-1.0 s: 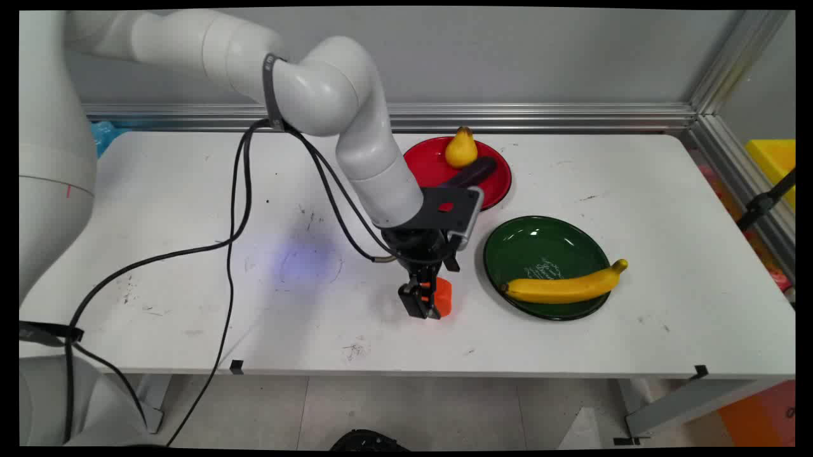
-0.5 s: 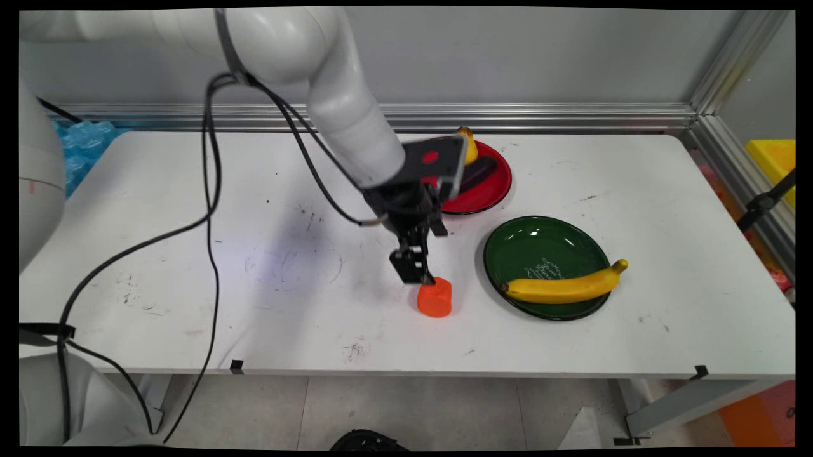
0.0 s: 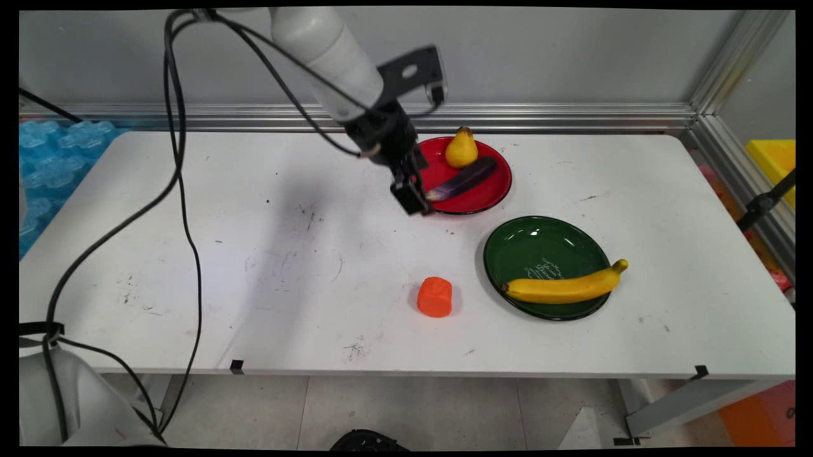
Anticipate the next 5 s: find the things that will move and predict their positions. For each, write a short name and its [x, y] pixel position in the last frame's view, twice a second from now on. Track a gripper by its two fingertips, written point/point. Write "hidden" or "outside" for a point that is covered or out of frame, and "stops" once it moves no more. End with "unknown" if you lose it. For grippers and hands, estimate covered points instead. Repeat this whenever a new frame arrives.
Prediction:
purple eggplant: [462, 179] [462, 179] [462, 179] [463, 179] [465, 179] [467, 176] [466, 165] [458, 158] [431, 182] [412, 208] [414, 241]
robot gripper: [415, 213]/[428, 211] [435, 173]/[439, 167] [455, 175]/[456, 167] [467, 190]/[462, 177] [467, 188]/[462, 176] [467, 183]/[461, 172] [464, 173]/[459, 161] [450, 167]/[447, 155] [416, 192]/[419, 176] [395, 217]/[402, 202] [397, 248]/[404, 233]

